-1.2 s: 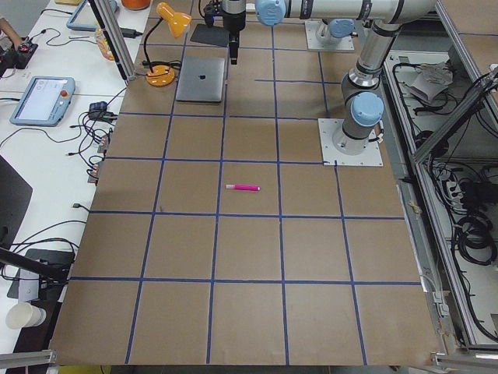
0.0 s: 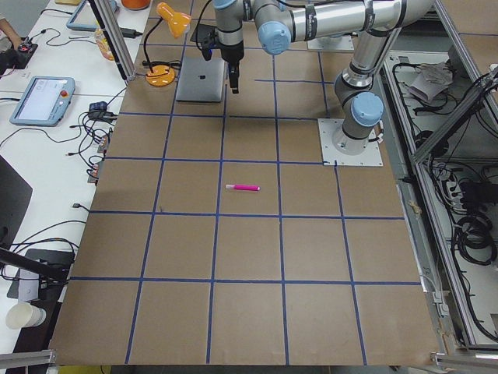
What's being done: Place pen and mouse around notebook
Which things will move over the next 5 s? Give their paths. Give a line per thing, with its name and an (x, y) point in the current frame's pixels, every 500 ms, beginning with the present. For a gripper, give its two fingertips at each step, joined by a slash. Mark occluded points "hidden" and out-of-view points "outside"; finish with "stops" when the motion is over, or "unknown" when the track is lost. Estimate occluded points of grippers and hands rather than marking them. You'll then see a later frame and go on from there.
pink pen: (243, 187) (243, 187) (243, 187) (243, 185) (244, 179) (244, 173) (242, 143) (241, 109) (243, 96) (245, 83) (246, 79)
right gripper: (235, 93)/(235, 89) (233, 138)/(233, 133) (238, 173)/(238, 166) (245, 193)/(245, 184) (247, 184)/(246, 178) (249, 175)/(248, 171) (248, 143)/(246, 140) (246, 108)/(243, 106) (247, 95)/(243, 93) (247, 81)/(244, 81) (248, 74)/(244, 74)

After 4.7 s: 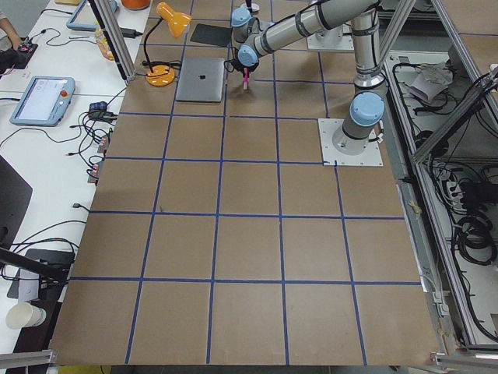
white computer mouse: (250, 8) (237, 9) (225, 10) (212, 11) (205, 21) (205, 28) (206, 30) stops
right gripper: (247, 76)/(244, 76) (248, 73)/(245, 72) (248, 70)/(245, 68) (249, 66)/(245, 63) (243, 61)/(241, 58) (238, 59)/(237, 55) stops
left gripper: (250, 11)/(250, 5) (237, 12)/(237, 5) (224, 12)/(224, 6) (210, 13)/(211, 7) (204, 23)/(204, 17) (203, 30)/(204, 24) (203, 31)/(204, 24) (204, 32)/(204, 25) outside outside outside

